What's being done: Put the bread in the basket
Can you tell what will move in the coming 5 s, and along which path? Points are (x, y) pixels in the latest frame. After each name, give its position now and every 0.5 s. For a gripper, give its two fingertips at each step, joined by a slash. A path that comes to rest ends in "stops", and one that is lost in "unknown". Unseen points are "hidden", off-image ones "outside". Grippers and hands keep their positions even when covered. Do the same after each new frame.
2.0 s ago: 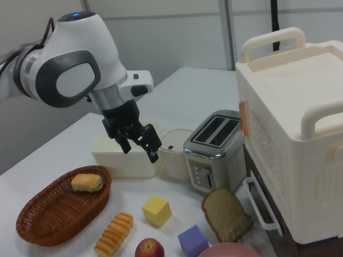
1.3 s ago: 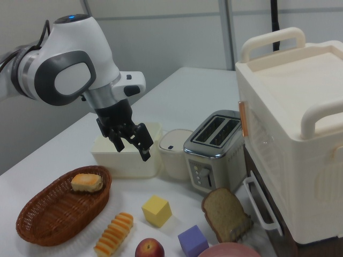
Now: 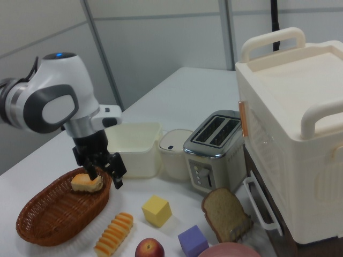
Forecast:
gripper: (119, 187)/(96, 179) (112, 199)/(89, 192) (111, 208)/(89, 201) (116, 214)/(94, 207) (118, 220)/(97, 213) (124, 219)/(103, 213) (126, 216)/(105, 210) (129, 218)/(108, 212) (128, 219)/(107, 213) (128, 222)/(107, 217) (129, 223)/(108, 218)

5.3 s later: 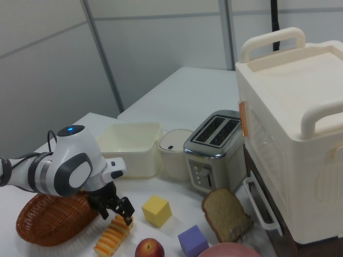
long ridged bread roll: (114, 235) (114, 236) (114, 232) (112, 220) (105, 207) (90, 191) (74, 187) (57, 196) (59, 202) (69, 206) (74, 209)
gripper: (129, 223)/(108, 218) (130, 227)/(109, 222) (125, 229)/(117, 227) (126, 210)/(121, 209) (122, 204)/(118, 203) (117, 178)/(114, 177) (73, 180)/(70, 180) (63, 189)/(60, 189) (64, 189)/(51, 190) (68, 186)/(47, 188) (117, 168)/(101, 162)

